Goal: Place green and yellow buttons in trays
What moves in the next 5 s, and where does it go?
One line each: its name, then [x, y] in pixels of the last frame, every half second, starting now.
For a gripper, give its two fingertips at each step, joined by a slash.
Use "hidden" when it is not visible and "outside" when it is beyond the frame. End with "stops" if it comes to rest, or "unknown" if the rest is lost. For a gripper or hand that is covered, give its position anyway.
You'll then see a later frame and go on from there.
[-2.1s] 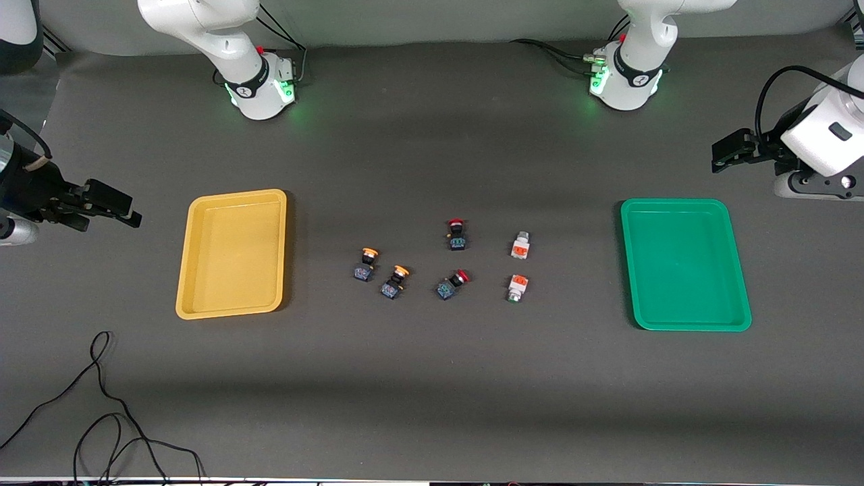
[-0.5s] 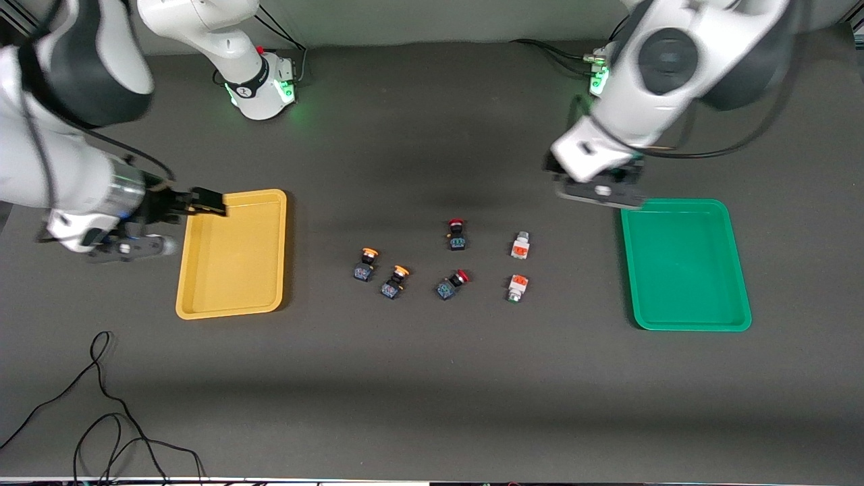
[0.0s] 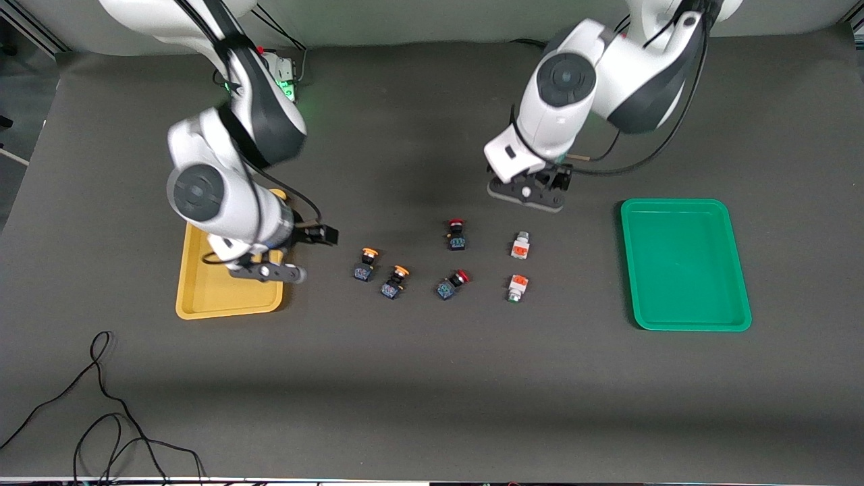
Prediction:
yellow-capped black button: [366, 263] [366, 263] [366, 263] [354, 261] [285, 245] [216, 229] [203, 238] [219, 259] stops
green button with white-orange body: [520, 244] [520, 244] hidden hidden hidden [671, 248] [666, 254] [659, 262] stops
robot's left gripper: [503, 179]/[545, 190] [499, 224]/[534, 233] [504, 238]/[538, 247] [505, 246]/[528, 252] [520, 239]/[536, 242] [628, 249]/[646, 249] [660, 265]/[676, 265] [657, 266]/[691, 266] [663, 271]/[705, 269] [540, 272]/[580, 278] [500, 274]/[536, 283]
robot's right gripper: [287, 238]/[329, 241] [318, 265]/[353, 273] [347, 266]/[379, 275] [357, 269]/[376, 275] [328, 268]/[343, 272] [202, 240]/[220, 241] [203, 246]/[217, 248] [214, 259]/[228, 259] [204, 262]/[232, 262] [259, 264]/[295, 271] [339, 275]/[371, 290]

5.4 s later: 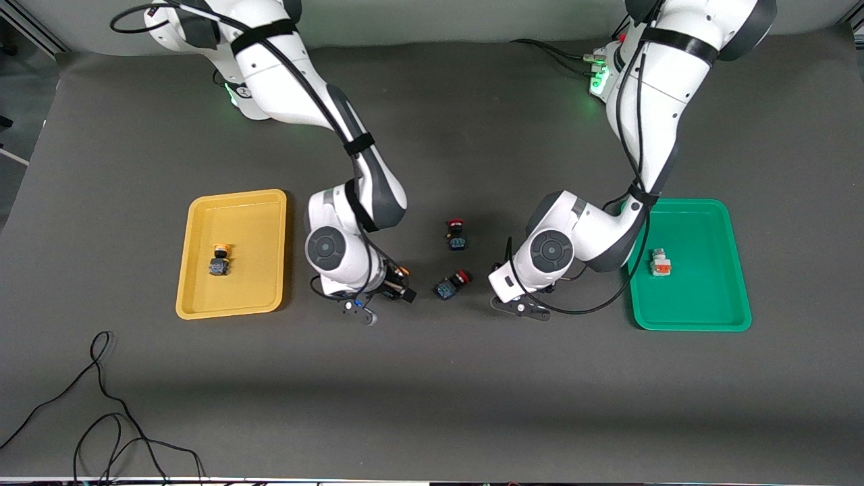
yellow-capped black button: [394, 282] [394, 282] [394, 285] [328, 269] [251, 240] [226, 255] [239, 263] [253, 264] stops
green button with white-orange body: hidden hidden [578, 265] [729, 265] [695, 268] stops
robot's left gripper: [501, 279]/[533, 287] [510, 284]/[525, 287] [575, 262]/[593, 259] [720, 262]/[738, 259] [686, 264]/[702, 263] [718, 256]/[760, 255] [761, 214]/[812, 211] [722, 182]/[778, 186] [721, 162]/[778, 166] stops
robot's right gripper: [378, 279]/[407, 296] [384, 284]/[407, 297] [387, 288]/[399, 296] [318, 272]/[333, 280] [241, 242]/[258, 247] [216, 262]/[232, 266] [236, 270]/[251, 273] [243, 268]/[265, 272] [217, 273]/[252, 275] [174, 264]/[215, 262] [112, 232]/[159, 226]

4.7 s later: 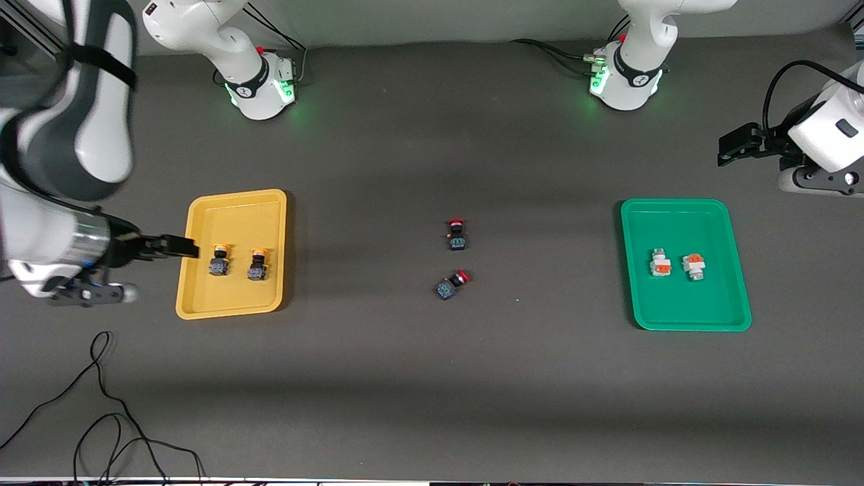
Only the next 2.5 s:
robot's right gripper: [153, 255]/[195, 252] [104, 214]/[152, 207] [108, 194]/[156, 187] [117, 184]/[166, 179] [106, 189]/[154, 187] [97, 195]/[147, 193]

